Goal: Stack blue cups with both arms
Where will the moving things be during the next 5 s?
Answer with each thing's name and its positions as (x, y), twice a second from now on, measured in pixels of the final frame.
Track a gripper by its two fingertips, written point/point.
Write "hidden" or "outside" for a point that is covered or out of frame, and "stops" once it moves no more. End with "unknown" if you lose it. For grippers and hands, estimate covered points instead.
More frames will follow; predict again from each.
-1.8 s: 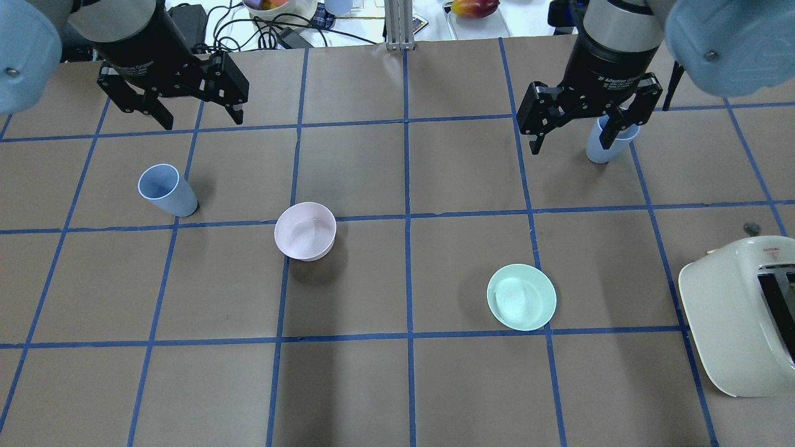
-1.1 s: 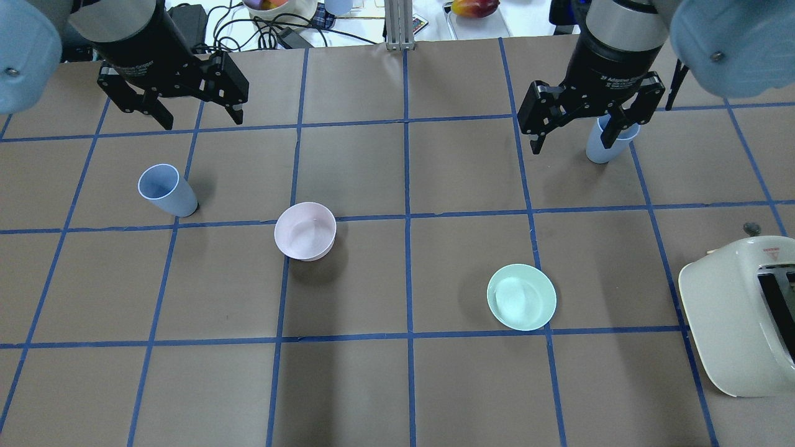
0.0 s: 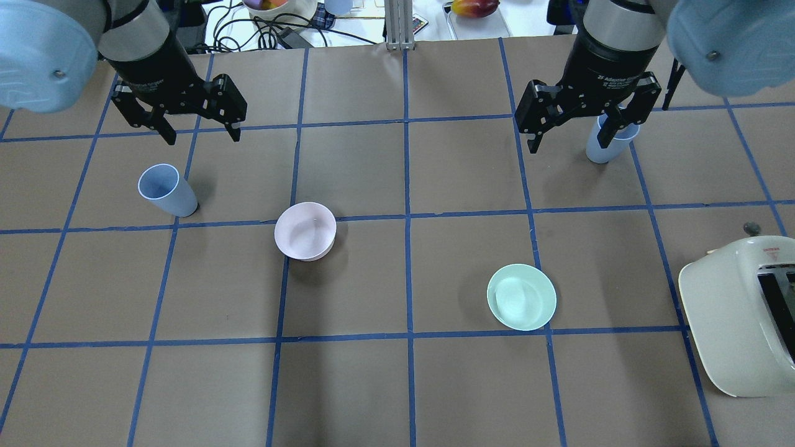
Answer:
blue cup: (168, 190) (168, 190) (166, 188) (164, 186) (182, 175) (233, 149) (311, 159) (389, 172) (403, 189) (408, 180) (410, 170)
blue cup: (611, 135) (611, 135) (611, 135) (611, 135) (611, 135) (611, 135) (611, 135) (611, 135) (613, 131) (607, 123) (599, 117)
robot's left gripper: (177, 141)/(235, 138) (166, 169)/(214, 173) (156, 187)/(196, 193) (174, 189)/(182, 190) (184, 171)/(186, 171) (247, 142)/(249, 142) (334, 132)/(336, 131) (401, 164)/(404, 164) (420, 185)/(422, 185) (431, 166)/(433, 165) (425, 170)/(427, 170)
robot's right gripper: (534, 149)/(597, 144) (544, 137)/(606, 135) (584, 98)/(639, 93) (610, 85)/(655, 75) (616, 102)/(658, 93) (612, 122)/(652, 113) (610, 131)/(647, 124) (619, 133)/(634, 131) (630, 128)/(632, 127) (629, 117)/(631, 117) (610, 110)/(612, 110)

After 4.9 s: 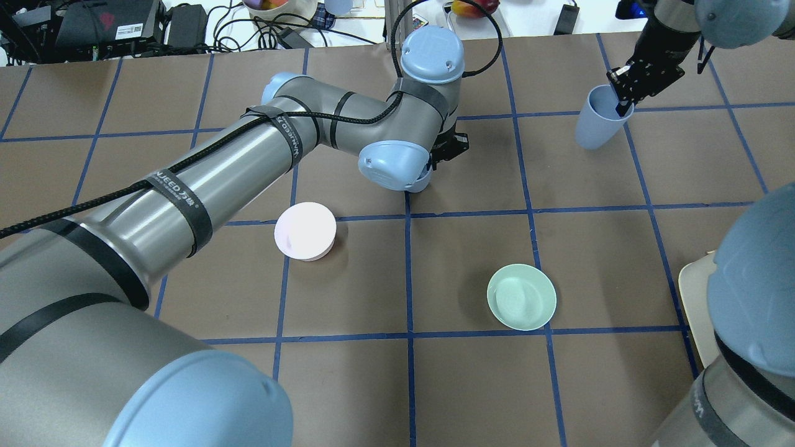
blue cup: (601, 117) (592, 117) (582, 117) (560, 117) (522, 119) (467, 118) (419, 118) (414, 128) (413, 133) stops
robot's left gripper: (426, 168)/(429, 168) (423, 171)/(425, 171) (406, 168)/(431, 167) (370, 121)/(418, 117) (311, 78)/(369, 78) (222, 134)/(287, 135) (194, 147)/(257, 149) (189, 133)/(252, 135) stops
robot's right gripper: (614, 112)/(616, 111) (603, 112)/(606, 111) (601, 116)/(603, 116) (595, 114)/(598, 114) (550, 118)/(553, 118) (483, 118)/(485, 118) (440, 120)/(442, 120) (434, 131)/(436, 131) (433, 135)/(436, 135) stops

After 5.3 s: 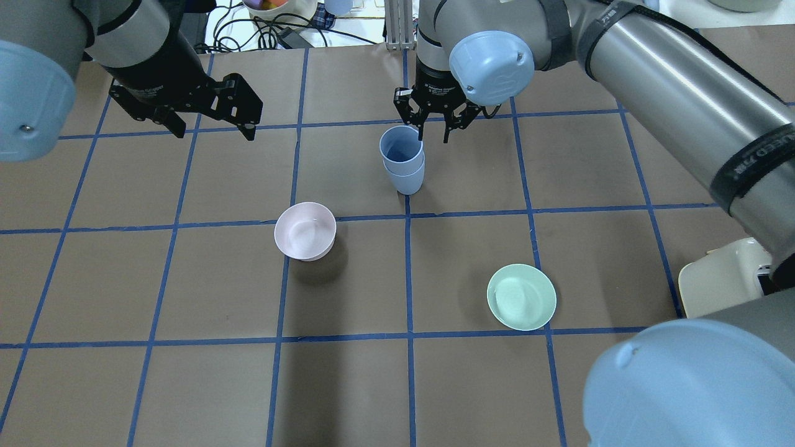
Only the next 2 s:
robot's right gripper: (425, 138)/(443, 140) (424, 120)/(473, 125) (484, 95)/(540, 103) (527, 115)/(591, 116) (537, 136)/(602, 136)

